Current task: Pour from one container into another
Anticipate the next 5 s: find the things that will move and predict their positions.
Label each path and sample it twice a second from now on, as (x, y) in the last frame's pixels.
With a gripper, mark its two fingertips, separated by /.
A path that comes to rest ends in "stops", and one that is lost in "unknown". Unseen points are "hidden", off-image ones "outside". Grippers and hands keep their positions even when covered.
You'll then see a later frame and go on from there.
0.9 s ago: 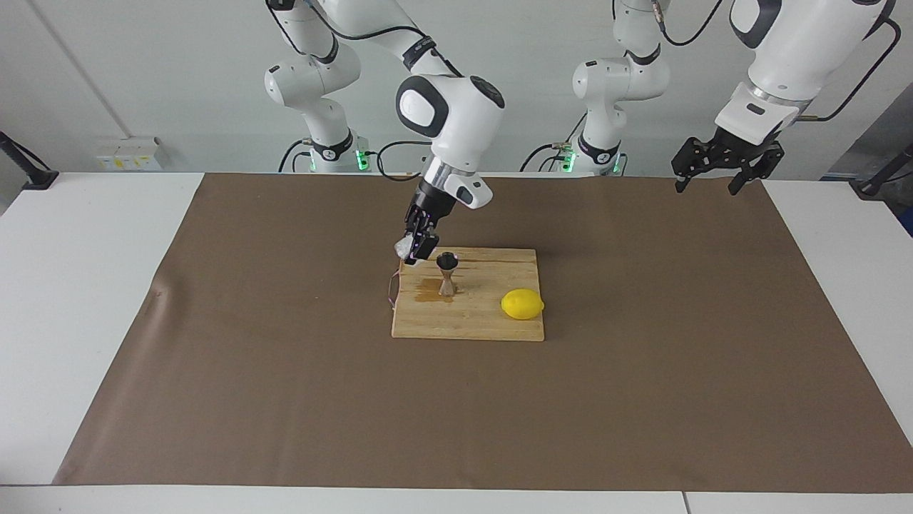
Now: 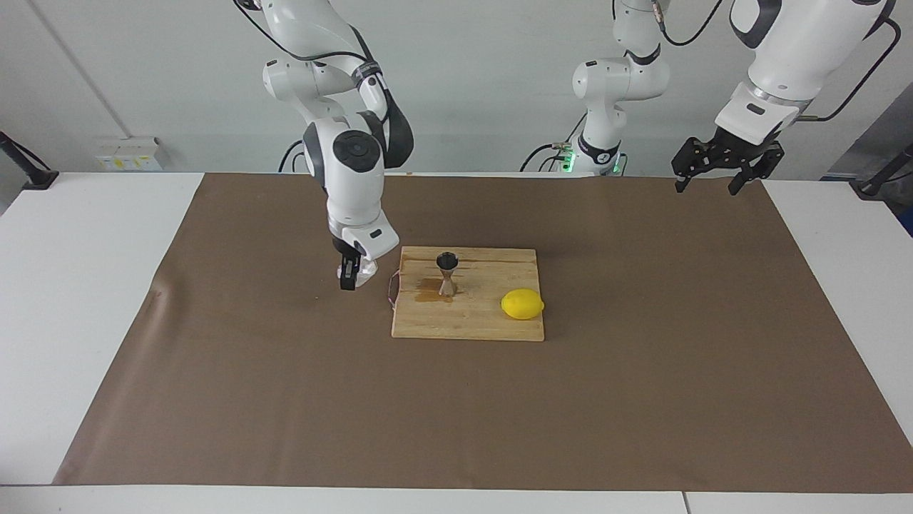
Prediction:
small clear cup: (362, 271) (331, 280) (312, 277) (301, 276) (293, 276) stops
robot's right gripper: (351, 286)/(354, 267) (323, 297)/(325, 279) (310, 295)/(311, 278) (300, 293)/(301, 275) (290, 294)/(290, 276) (282, 297)/(283, 267) (270, 285)/(272, 254) (268, 280)/(282, 247) (254, 274)/(289, 247) (237, 251)/(290, 240) (234, 217)/(287, 218)

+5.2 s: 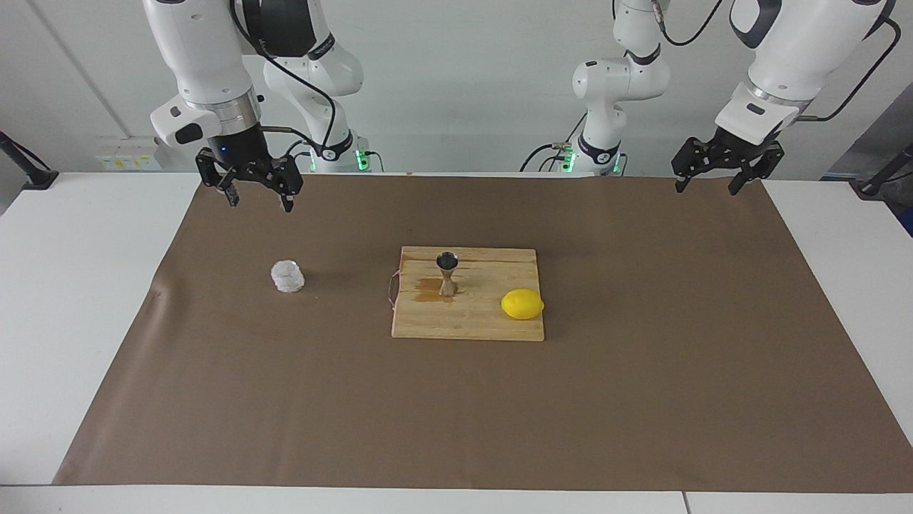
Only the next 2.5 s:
robot's right gripper: (237, 203)/(288, 208) (239, 184)/(288, 190) (231, 186)/(280, 193) (222, 186)/(270, 194) (205, 183)/(252, 192) (212, 182)/(260, 191)

